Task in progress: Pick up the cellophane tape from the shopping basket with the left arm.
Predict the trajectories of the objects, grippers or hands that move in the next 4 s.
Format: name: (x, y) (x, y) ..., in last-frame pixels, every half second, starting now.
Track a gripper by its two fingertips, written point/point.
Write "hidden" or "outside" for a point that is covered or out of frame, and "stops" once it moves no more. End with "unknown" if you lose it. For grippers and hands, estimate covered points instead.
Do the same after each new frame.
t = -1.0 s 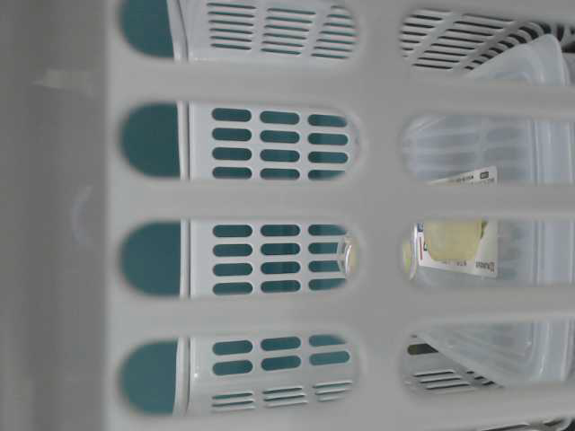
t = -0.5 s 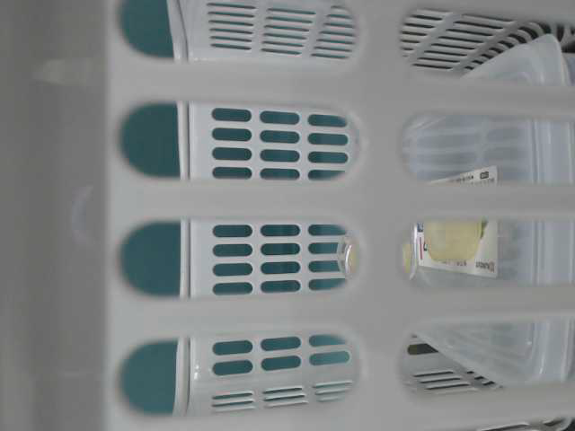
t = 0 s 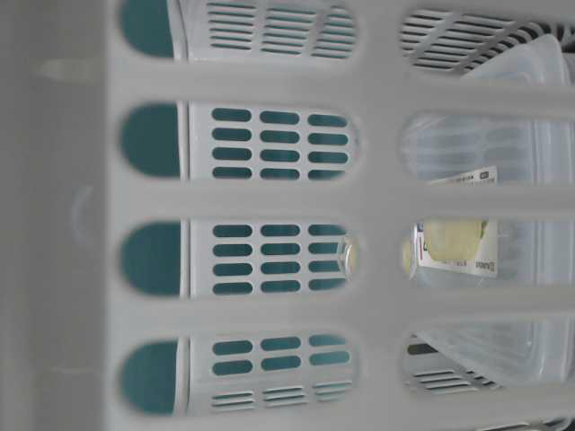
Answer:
yellowish cellophane tape roll: (453, 237) (453, 237) (453, 237) (453, 237) (456, 239) hidden (100, 241) stops
black robot gripper: outside outside (376, 224)/(364, 208) (480, 232)/(466, 215) (488, 227)/(474, 218) (398, 233)/(387, 224) outside outside outside

